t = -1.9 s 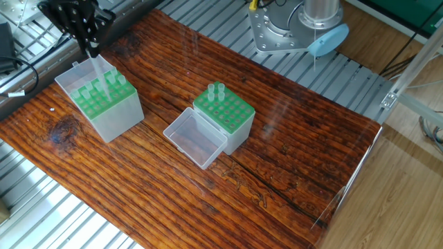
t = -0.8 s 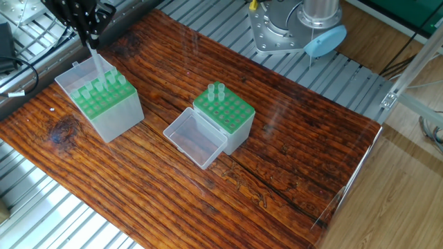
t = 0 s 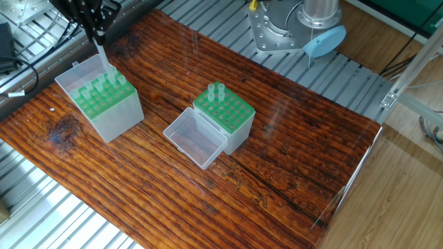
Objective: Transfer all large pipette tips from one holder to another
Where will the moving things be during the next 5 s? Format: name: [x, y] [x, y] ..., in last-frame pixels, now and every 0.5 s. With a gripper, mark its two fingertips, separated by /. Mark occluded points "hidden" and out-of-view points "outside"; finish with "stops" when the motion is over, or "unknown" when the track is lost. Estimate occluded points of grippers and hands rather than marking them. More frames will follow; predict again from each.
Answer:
large clear pipette tip: [104, 59] [102, 61] [101, 63] [101, 64] [102, 66] [104, 71] [110, 88] stops
gripper: [101, 42]/[100, 42] [99, 43]/[98, 43] [97, 45]/[96, 45] [97, 47]/[96, 46] [99, 49]/[95, 48] [108, 51]/[92, 48] [107, 48]/[91, 46] [123, 53]/[108, 51] [170, 68]/[158, 64] [189, 90]/[177, 85] [189, 94]/[179, 89]

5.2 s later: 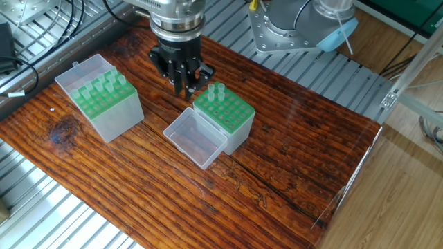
gripper: [191, 95]/[180, 91] [212, 98]/[200, 93] [216, 100]/[203, 93] [212, 101]/[199, 93] [211, 103]/[198, 95] [213, 101]/[201, 94] [216, 101]/[204, 95] [217, 101]/[206, 94] [216, 99]/[206, 93] stops

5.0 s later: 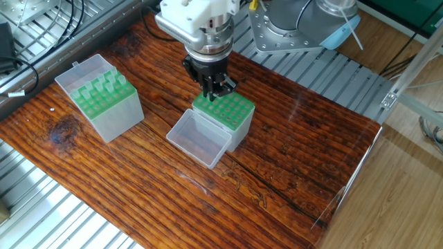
large clear pipette tip: [209, 98] [210, 97] [211, 94] [212, 87] [213, 78] [215, 69] [206, 63] [192, 56] [175, 49] [164, 43] [160, 40]
gripper: [214, 97]/[209, 95] [215, 95]/[211, 93] [214, 85]/[210, 83] [216, 73]/[212, 71] [218, 60]/[213, 57] [218, 47]/[212, 44] [216, 38]/[211, 35] [194, 33]/[188, 31] [173, 24]/[168, 22] [165, 19]/[162, 17] [160, 17]/[158, 15]

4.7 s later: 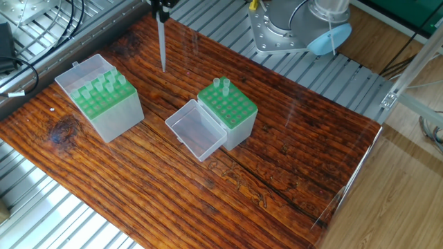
large clear pipette tip: [162, 42] [158, 39] [134, 40] [116, 48] [113, 51] [106, 52] [86, 58] [82, 71] [82, 73] [86, 69] [87, 69]
gripper: [164, 18]/[161, 17] [160, 16]/[157, 15] [138, 16]/[135, 15] [117, 20]/[114, 19] [112, 28]/[109, 27] [110, 27]/[110, 26] [83, 34]/[81, 33] [76, 47]/[74, 46] [76, 50]/[75, 49] [81, 48]/[79, 47] [82, 48]/[81, 47]

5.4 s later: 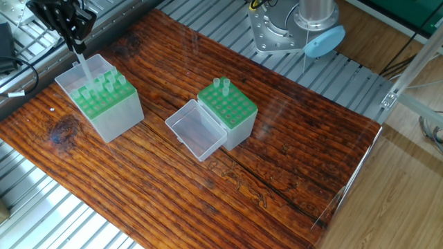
large clear pipette tip: [87, 71] [85, 71] [86, 72] [86, 72] [86, 73] [86, 73] [91, 82] [98, 95] stops
gripper: [81, 51]/[80, 50] [80, 51]/[78, 51] [82, 53]/[78, 51] [83, 54]/[77, 52] [82, 54]/[76, 52] [84, 55]/[75, 52] [87, 56]/[73, 52] [89, 56]/[74, 53] [115, 61]/[104, 57] [158, 62]/[148, 58] [165, 56]/[156, 52]

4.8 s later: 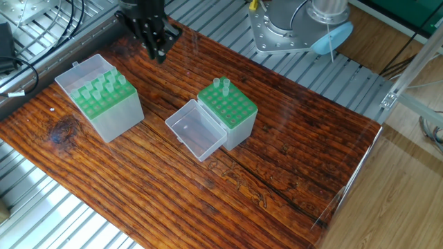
gripper: [163, 61]/[154, 57] [169, 56]/[160, 52] [192, 71]/[182, 66] [209, 84]/[200, 79] [214, 86]/[205, 81] [217, 83]/[206, 79] [233, 83]/[220, 80] [227, 73]/[216, 71] [225, 70]/[214, 69] [233, 87]/[221, 85] [231, 90]/[218, 87]

